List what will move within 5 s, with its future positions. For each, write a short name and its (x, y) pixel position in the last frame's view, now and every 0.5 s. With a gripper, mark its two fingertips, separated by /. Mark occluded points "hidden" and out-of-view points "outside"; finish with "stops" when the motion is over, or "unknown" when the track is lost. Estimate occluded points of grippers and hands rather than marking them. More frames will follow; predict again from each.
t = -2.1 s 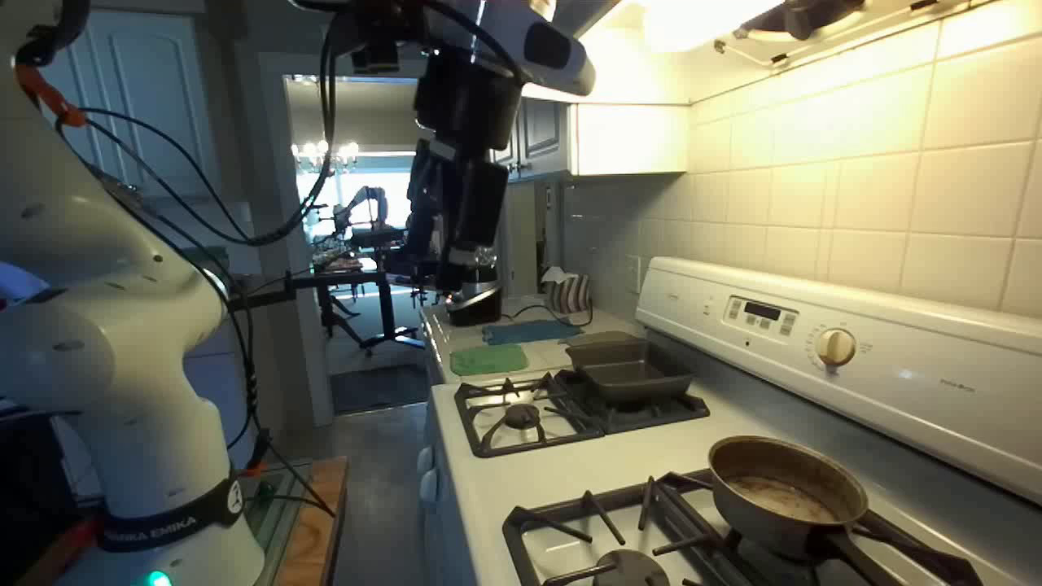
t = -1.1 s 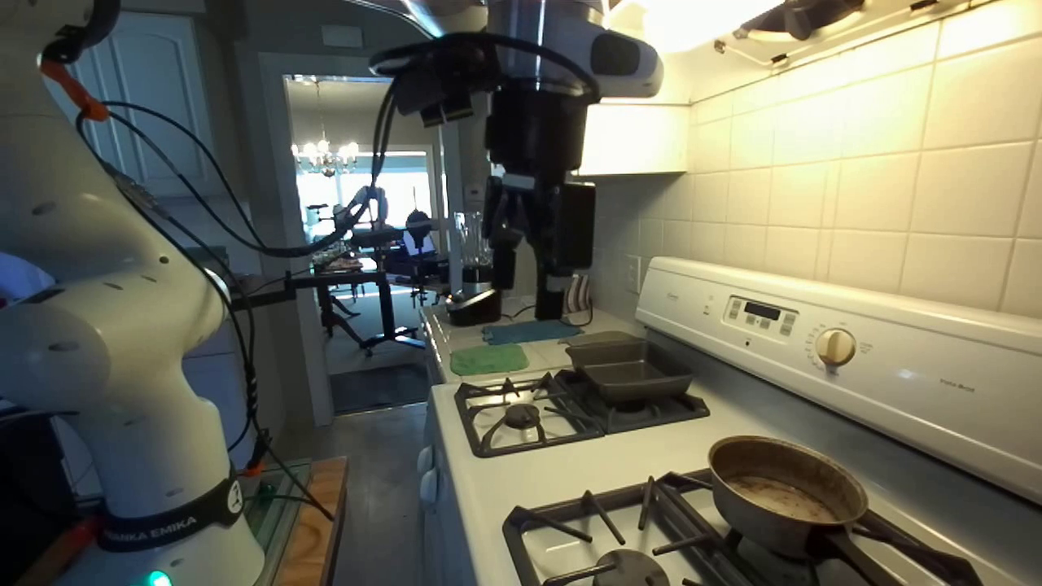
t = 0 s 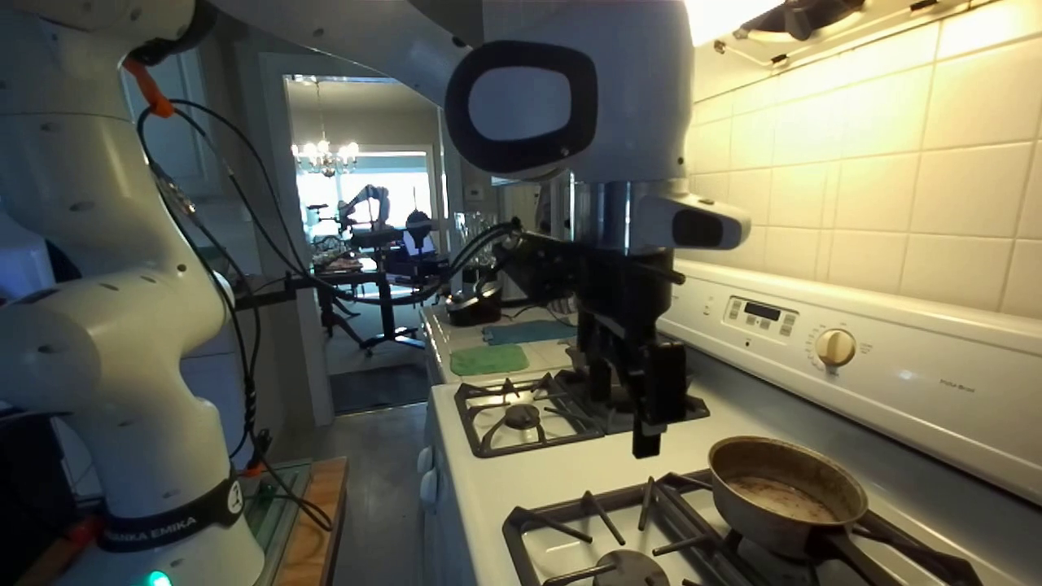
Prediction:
gripper: (644, 455)/(601, 405) (667, 485)/(635, 425) (697, 486)/(682, 424) (748, 507)/(758, 442) (777, 532)/(822, 474) (798, 548)/(867, 502) (801, 560)/(874, 521) (814, 576)/(895, 545) (807, 571)/(892, 550) (806, 563)/(892, 547) (810, 562)/(868, 553)

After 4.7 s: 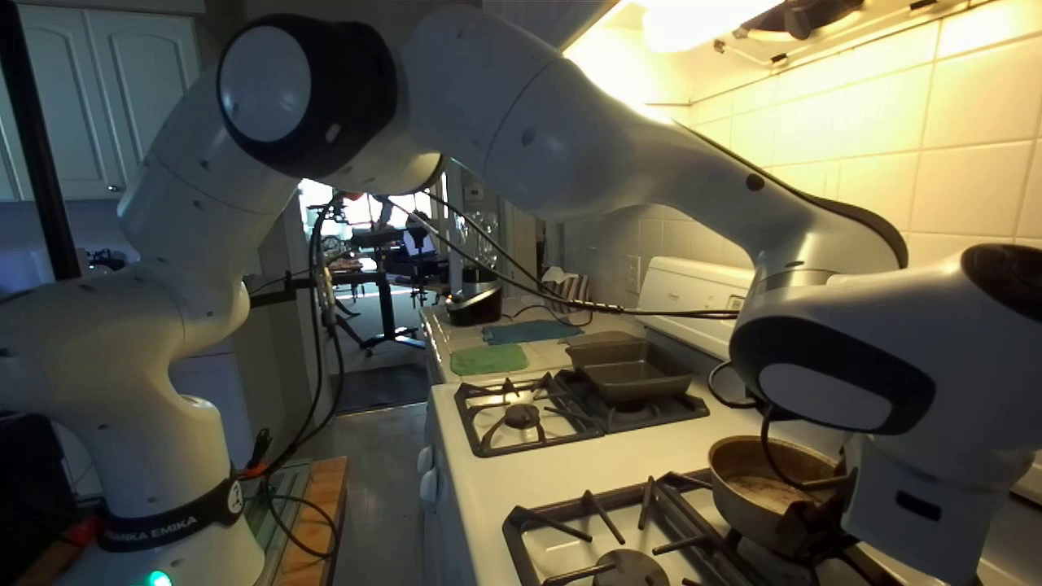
stained metal saucepan with black handle: (793, 501) (793, 498) (793, 497) (779, 494) (739, 502) (705, 508) (697, 507) (689, 507) (688, 508) (692, 512) (676, 514)
gripper: (802, 561)/(883, 547) (819, 562)/(856, 556) (822, 561)/(855, 556) (815, 555)/(844, 546) (779, 546)/(800, 530) (770, 563)/(779, 539) (765, 540)/(763, 513) (764, 528)/(757, 500) (766, 532)/(760, 505) (769, 544)/(764, 516) (748, 557)/(745, 529)

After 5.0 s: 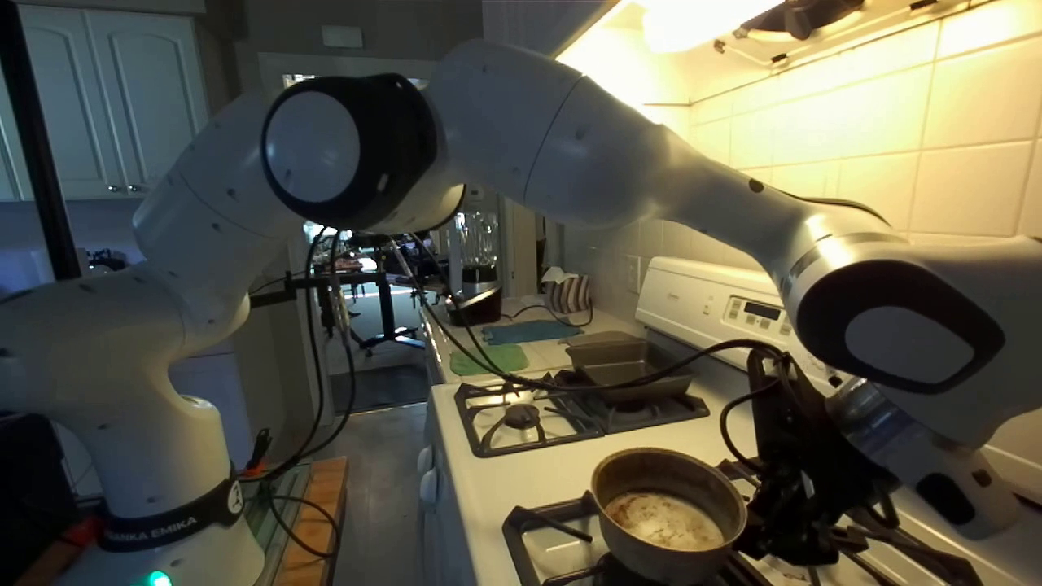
stained metal saucepan with black handle: (676, 514) (639, 514) (638, 515) (640, 516) (640, 516) (638, 517) (635, 525) (632, 537) (636, 544) stops
gripper: (748, 557)/(745, 529) (700, 563)/(701, 536) (717, 563)/(716, 535) (730, 572)/(728, 541) (724, 570)/(720, 506) (708, 549)/(707, 510) (709, 545)/(709, 529) (715, 555)/(714, 539) (722, 572)/(722, 554) (735, 584)/(731, 531) (779, 570)/(767, 500)

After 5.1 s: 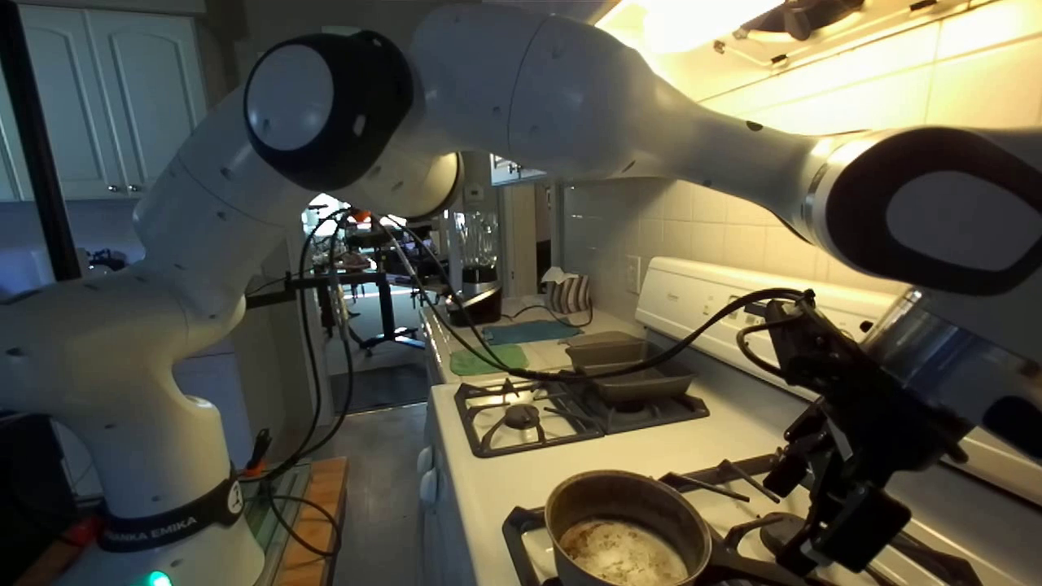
gripper: (786, 569)/(773, 499) outside/(814, 516) outside/(844, 573) outside outside outside outside outside outside outside outside

